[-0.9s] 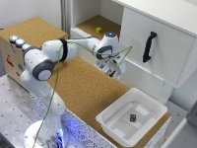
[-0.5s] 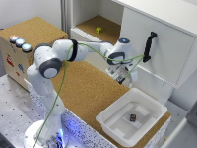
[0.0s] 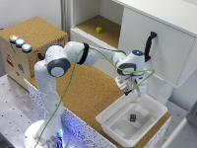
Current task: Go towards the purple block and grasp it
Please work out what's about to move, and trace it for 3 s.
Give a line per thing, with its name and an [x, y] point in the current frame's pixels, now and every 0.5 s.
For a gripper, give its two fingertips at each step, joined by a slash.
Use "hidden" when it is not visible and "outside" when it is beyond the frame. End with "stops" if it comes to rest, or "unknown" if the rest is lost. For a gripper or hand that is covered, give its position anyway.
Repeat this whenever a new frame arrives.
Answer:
purple block: [133, 118] [133, 118] [133, 118] [133, 118] [133, 117] [133, 112] [133, 109]
gripper: [140, 95]/[134, 88] [139, 106]/[136, 98] [137, 114]/[135, 105] [137, 118]/[135, 109] [138, 120]/[136, 111] [137, 115]/[137, 112] [137, 104]/[136, 100]

